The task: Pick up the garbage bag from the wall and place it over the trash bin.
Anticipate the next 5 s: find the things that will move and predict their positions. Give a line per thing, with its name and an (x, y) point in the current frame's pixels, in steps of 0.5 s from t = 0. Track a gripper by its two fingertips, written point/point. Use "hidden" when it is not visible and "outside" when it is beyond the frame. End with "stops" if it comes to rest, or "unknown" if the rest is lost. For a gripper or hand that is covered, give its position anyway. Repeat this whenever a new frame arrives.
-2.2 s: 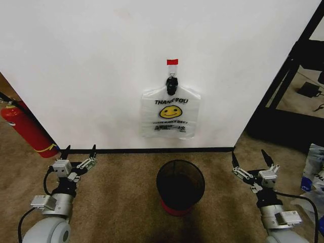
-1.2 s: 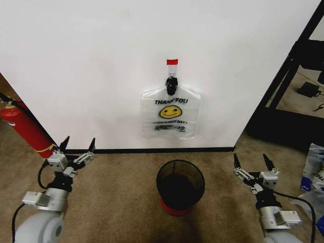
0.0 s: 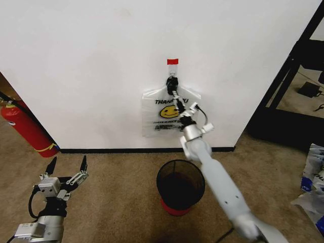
clear smiley plastic bag with blue handles: (171, 111) (171, 111) (170, 111) (170, 110) (170, 110) (170, 111) (170, 113) (171, 114) (172, 120) (173, 126) (174, 128)
black mesh trash bin with red base: (180, 187) (180, 187) (180, 187) (180, 187) (180, 187) (180, 187) (180, 187) (180, 187) (185, 190) (189, 191) (183, 189)
robot's left gripper: (55, 158)/(83, 156) (52, 158)/(80, 156) (51, 161)/(79, 158) (49, 161)/(78, 158) (52, 162)/(80, 159) (55, 162)/(82, 160) (54, 163)/(81, 161) (55, 162)/(82, 160) (55, 161)/(82, 159) (55, 160)/(82, 158) (53, 159)/(80, 157)
robot's right gripper: (174, 94)/(172, 86) (170, 97)/(166, 90) (173, 95)/(170, 89) (170, 92)/(169, 89) (174, 90)/(173, 88) (174, 91)/(174, 90) (171, 98)/(171, 98) (170, 123)/(170, 123) (174, 142)/(174, 142) (181, 151)/(181, 151) (186, 158)/(186, 158)

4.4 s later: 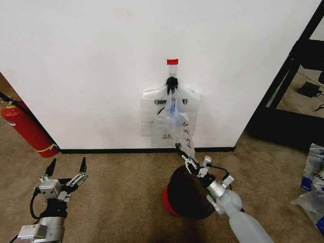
clear smiley plastic bag with blue handles: (173, 126) (174, 127) (174, 126) (172, 122) (170, 117) stops
black mesh trash bin with red base: (190, 192) (184, 189) (180, 188) stops
robot's left gripper: (55, 160)/(82, 158) (54, 159)/(81, 157) (54, 159)/(81, 156) (60, 153)/(86, 152) (111, 125)/(132, 134) (155, 115)/(171, 131) (177, 110)/(189, 126) (174, 116)/(180, 124) (169, 120)/(170, 121) (169, 117)/(170, 117) (160, 118)/(160, 118)
robot's right gripper: (178, 149)/(178, 149) (186, 156)/(186, 156) (190, 163)/(190, 163) (189, 155)/(189, 155) (176, 146)/(176, 146) (178, 148)/(178, 148) (181, 144)/(180, 144) (179, 143)/(179, 143) (180, 143)/(180, 143) (182, 143)/(182, 143) (180, 146)/(179, 147)

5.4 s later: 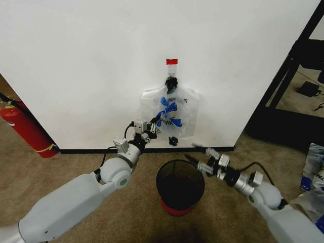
clear smiley plastic bag with blue handles: (170, 119) (171, 119) (170, 118) (169, 118) (170, 119) (171, 119) (170, 123) (174, 129) (173, 137) (175, 152) (182, 165)
robot's left gripper: (158, 116)/(158, 116) (159, 120)/(159, 120) (153, 120)/(153, 120) (156, 119)/(156, 119) (158, 120)/(158, 120) (157, 119)/(157, 119) (149, 115)/(149, 115) (144, 138)/(144, 138) (137, 127)/(137, 127) (134, 133)/(134, 133) (143, 156)/(143, 156)
robot's right gripper: (193, 147)/(188, 156) (196, 116)/(183, 129) (175, 113)/(171, 124) (173, 115)/(171, 121) (181, 118)/(179, 125) (182, 121)/(182, 121) (198, 121)/(198, 121) (204, 143)/(204, 143) (206, 139)/(206, 139) (208, 143)/(208, 143) (215, 145)/(215, 145)

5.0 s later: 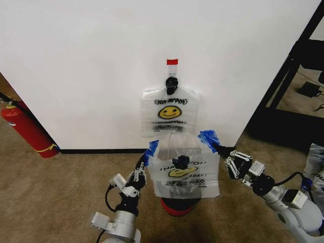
clear smiley plastic bag with blue handles: (182, 165) (177, 172) (179, 180) (180, 179) (181, 177) (181, 179) (181, 185) (180, 190) (181, 193) (185, 192) (184, 195)
robot's left gripper: (143, 156)/(143, 156) (142, 166)/(142, 166) (150, 188)/(150, 188) (156, 189)/(156, 189) (162, 181)/(162, 181) (154, 177)/(154, 177) (154, 194)/(154, 194) (151, 201)/(151, 201) (151, 203)/(151, 203) (153, 203)/(154, 203) (152, 203)/(155, 207)
robot's right gripper: (215, 145)/(215, 145) (206, 162)/(206, 162) (205, 187)/(205, 187) (213, 185)/(213, 185) (210, 184)/(210, 184) (210, 189)/(210, 189) (212, 204)/(212, 204) (210, 204)/(210, 204) (211, 200)/(211, 200) (220, 190)/(220, 190) (220, 192)/(218, 195)

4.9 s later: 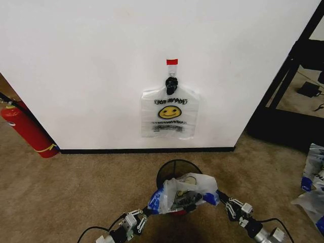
robot's left gripper: (153, 204)/(154, 205) (139, 201)/(149, 212) (135, 180)/(151, 197) (151, 182)/(166, 197) (156, 185)/(169, 195) (158, 188)/(163, 192) (157, 185)/(157, 185) (157, 194)/(157, 194) (154, 191)/(154, 191) (156, 195)/(156, 195) (153, 187)/(162, 196)
robot's right gripper: (218, 192)/(218, 192) (230, 193)/(229, 208) (215, 168)/(206, 190) (205, 178)/(197, 197) (209, 173)/(201, 189) (210, 175)/(207, 181) (200, 169)/(200, 170) (206, 184)/(206, 184) (204, 181)/(204, 181) (202, 177)/(202, 177) (213, 176)/(211, 188)

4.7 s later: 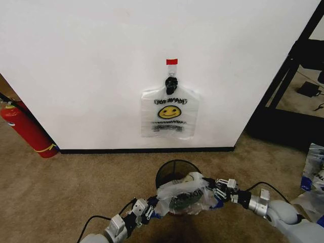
clear smiley plastic bag with blue handles: (186, 195) (187, 196) (188, 197) (189, 198) (189, 198) (191, 197) (193, 187) (171, 169) (173, 178) (174, 186) (175, 188)
black mesh trash bin with red base: (180, 187) (180, 187) (180, 187) (180, 187) (180, 187) (181, 187) (180, 182) (157, 173) (160, 184) (160, 191) (160, 191)
robot's left gripper: (156, 196)/(159, 199) (152, 183)/(164, 197) (150, 156)/(163, 171) (164, 153)/(175, 166) (166, 162)/(178, 171) (164, 165)/(169, 168) (163, 170)/(163, 170) (137, 163)/(137, 163) (138, 183)/(138, 183) (140, 190)/(143, 189) (124, 169)/(139, 170)
robot's right gripper: (205, 180)/(203, 184) (224, 171)/(222, 188) (227, 139)/(211, 151) (243, 135)/(225, 145) (241, 141)/(222, 152) (243, 143)/(224, 155) (242, 143)/(223, 155) (236, 147)/(219, 159) (232, 152)/(216, 164) (233, 155)/(217, 167) (230, 156)/(214, 169)

